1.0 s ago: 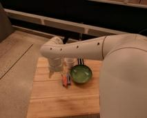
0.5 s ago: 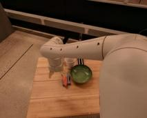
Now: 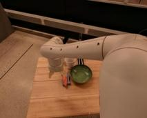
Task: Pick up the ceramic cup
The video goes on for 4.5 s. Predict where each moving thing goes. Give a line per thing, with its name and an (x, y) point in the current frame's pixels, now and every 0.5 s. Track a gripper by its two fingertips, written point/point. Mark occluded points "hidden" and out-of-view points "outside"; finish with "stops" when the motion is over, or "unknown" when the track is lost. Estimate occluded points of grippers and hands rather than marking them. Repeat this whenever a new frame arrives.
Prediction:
robot's right gripper: (51, 78)/(66, 76) (51, 78)/(66, 76) (51, 78)/(66, 76) (54, 69)/(67, 65) (55, 61)/(67, 55) (58, 61)/(70, 55) (62, 62)/(73, 57) (64, 64)/(73, 59) (64, 66)/(71, 63) (69, 63)/(70, 63)

